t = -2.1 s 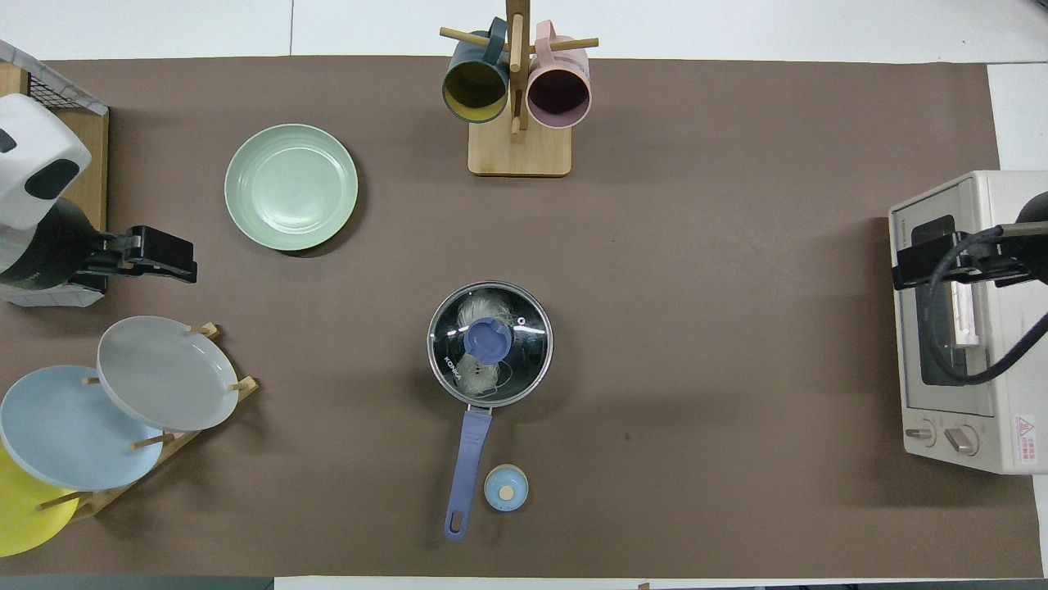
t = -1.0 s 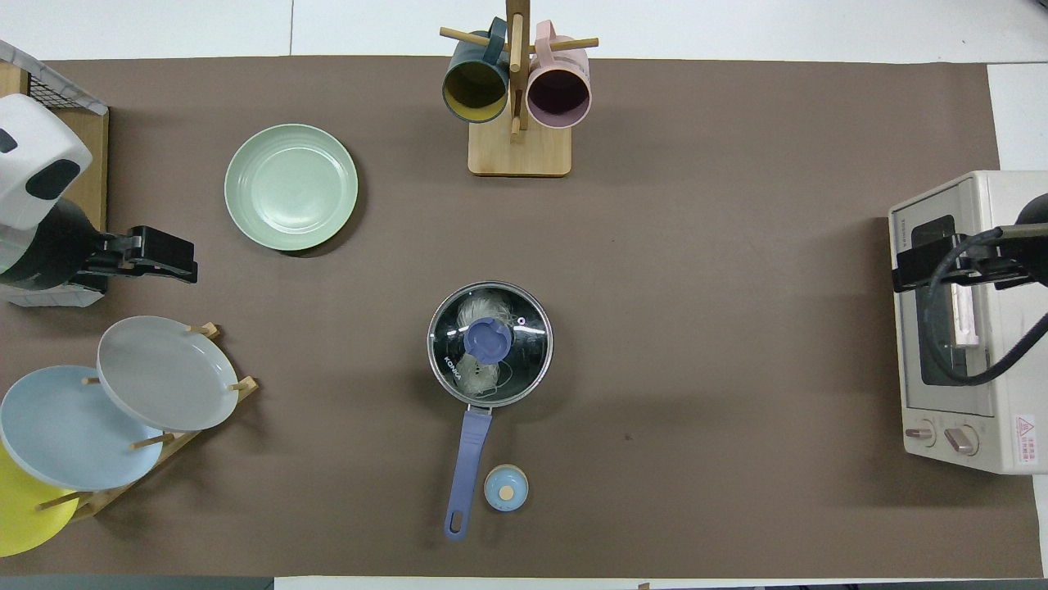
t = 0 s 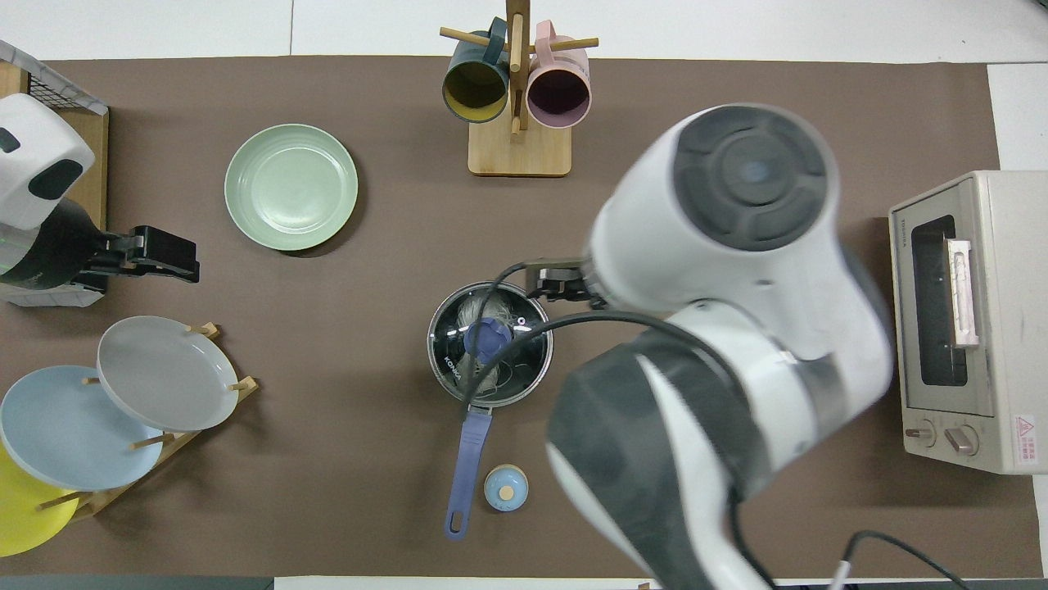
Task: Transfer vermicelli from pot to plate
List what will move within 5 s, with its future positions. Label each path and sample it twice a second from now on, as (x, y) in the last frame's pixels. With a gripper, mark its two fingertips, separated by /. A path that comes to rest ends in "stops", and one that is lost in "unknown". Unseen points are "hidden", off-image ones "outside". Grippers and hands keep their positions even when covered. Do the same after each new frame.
glass pot lid with blue knob: (490, 343) (490, 343) (490, 343) (490, 343) (490, 343) (490, 343) (491, 339) (553, 303) (660, 268) (735, 277) (751, 297)
robot's left gripper: (188, 269)/(101, 277) (188, 269)/(101, 277) (188, 269)/(101, 277) (189, 268)/(102, 275) (189, 268)/(103, 275) (189, 268)/(103, 275) (197, 269)/(111, 276) (216, 270)/(131, 275) (386, 302)/(311, 302) (522, 349)/(460, 346) (528, 361)/(469, 356)
robot's right gripper: (603, 302)/(523, 302) (542, 316)/(469, 314) (524, 353)/(455, 354) (522, 343)/(456, 345) (518, 342)/(459, 344) (514, 342)/(467, 344) (514, 340)/(469, 342) (561, 308)/(512, 312) (728, 247)/(681, 257) (777, 269)/(735, 277) (783, 294)/(741, 301)

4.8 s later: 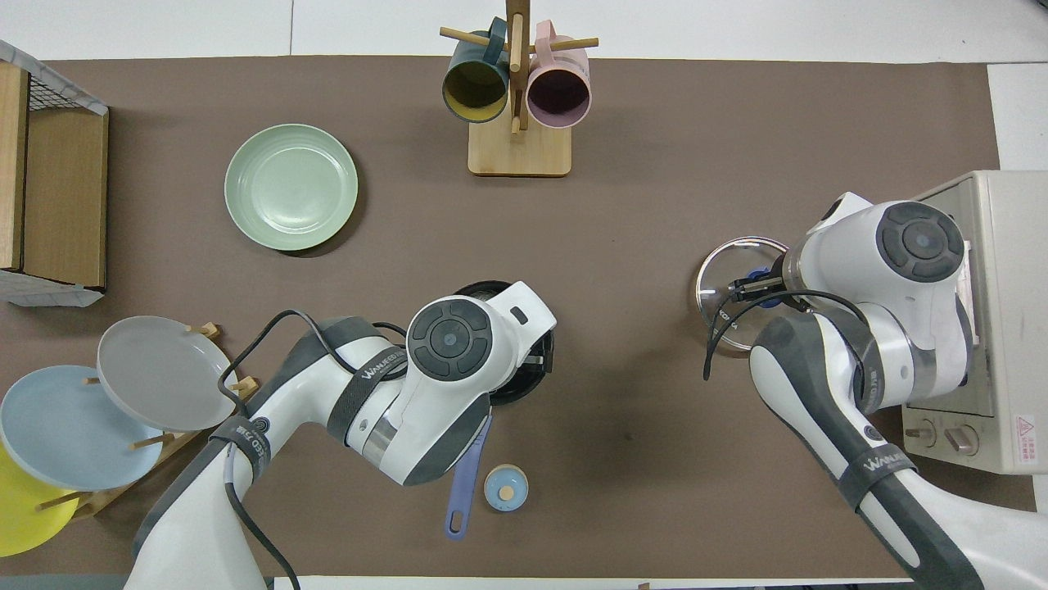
white vermicelli bundle: hidden hidden hidden (472, 318) (396, 266) (301, 205) (284, 186) (292, 182) stops
robot's left gripper: (529, 359)/(469, 354) (530, 363)/(471, 357) (509, 359)/(494, 357) (488, 330)/(482, 329) (397, 267)/(390, 268) (265, 193)/(258, 193) (282, 187)/(276, 188) (292, 189)/(270, 189) (220, 199)/(151, 197) (166, 273)/(83, 276) (161, 290)/(74, 299)
robot's right gripper: (784, 284)/(743, 291) (794, 292)/(736, 303) (840, 280)/(770, 291) (968, 264)/(876, 269) (985, 275)/(892, 278) (987, 271)/(893, 274) (990, 270)/(896, 274) (991, 270)/(896, 274) (996, 267)/(900, 270) stops

